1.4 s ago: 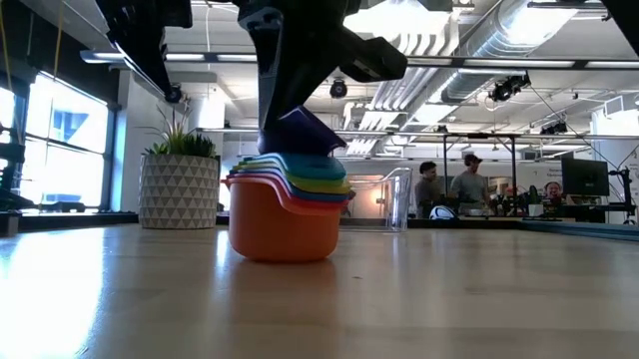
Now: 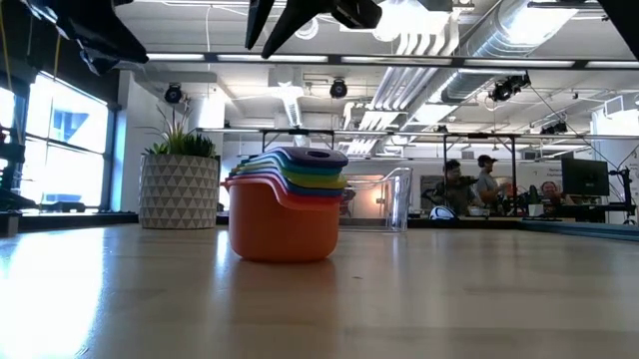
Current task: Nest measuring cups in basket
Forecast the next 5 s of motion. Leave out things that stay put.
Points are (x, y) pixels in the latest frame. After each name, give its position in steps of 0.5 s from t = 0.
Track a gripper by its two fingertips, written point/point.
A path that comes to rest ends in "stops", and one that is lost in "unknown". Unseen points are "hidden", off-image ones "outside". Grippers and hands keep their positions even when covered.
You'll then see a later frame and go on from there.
robot's left gripper: (148, 60)/(147, 56) (148, 48)/(146, 44) (168, 70)/(167, 66) (174, 95)/(173, 92) stops
robot's right gripper: (251, 52)/(263, 59) (254, 56)/(265, 62) (252, 54)/(263, 61) (249, 48)/(260, 56) outside outside outside outside (336, 10)/(346, 16) (303, 31)/(337, 49) (264, 74)/(344, 102)

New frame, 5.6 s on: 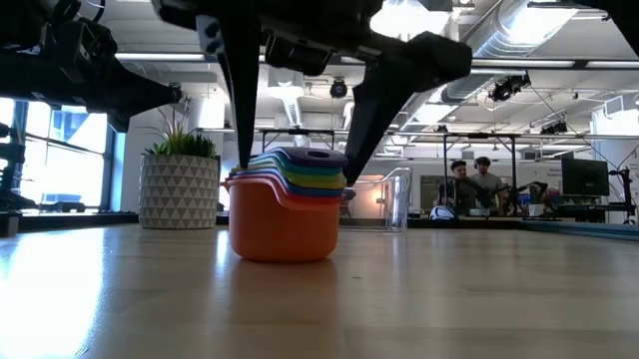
purple measuring cup: (299, 164) (299, 164) (294, 168) (288, 172) (278, 178) (271, 182) (268, 177) (261, 173) (251, 177) (249, 178) (246, 172)
stack of colorful measuring cups: (285, 209) (283, 209) (283, 209) (279, 209) (270, 209) (265, 208) (264, 200) (257, 194) (247, 200) (245, 200) (242, 193)
robot's right gripper: (253, 164)/(348, 180) (256, 207)/(338, 214) (274, 210)/(320, 214) (278, 211)/(314, 213) (273, 210)/(302, 211) (276, 210)/(299, 209) (273, 204)/(292, 204) (274, 180)/(291, 181) (260, 196)/(277, 198) (261, 196)/(276, 197) (255, 193)/(271, 195)

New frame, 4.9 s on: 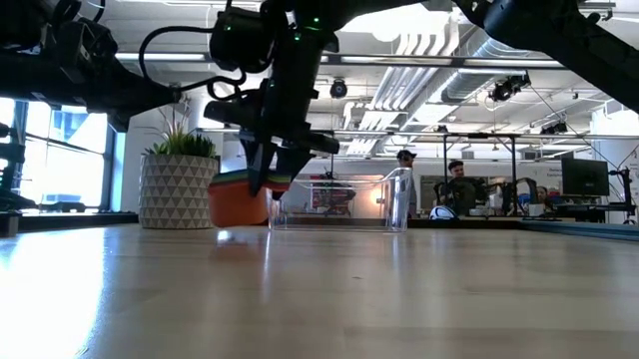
purple measuring cup: (246, 177) (250, 152) (276, 145) (302, 137) (319, 154) (326, 177) (332, 191) (335, 192) stops
stack of colorful measuring cups: (242, 198) (246, 173) (272, 164) (299, 156) (316, 171) (323, 192) (328, 205) (331, 207) stops
robot's right gripper: (257, 195)/(273, 197) (260, 171)/(275, 173) (282, 134)/(294, 137) (322, 140)/(330, 141) (338, 165)/(344, 168) (346, 196)/(352, 198) (355, 207)/(361, 209) (350, 206)/(361, 209) (338, 157)/(353, 165) (364, 93)/(375, 110) (440, 105)/(448, 123)

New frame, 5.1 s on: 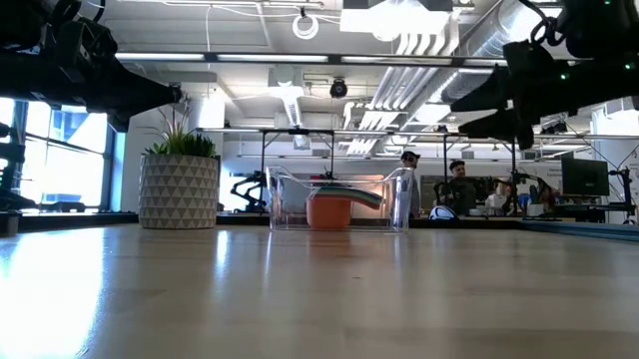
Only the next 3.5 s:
robot's right gripper: (448, 108)/(456, 128) (464, 119)/(471, 139) (472, 142)/(482, 159) stops

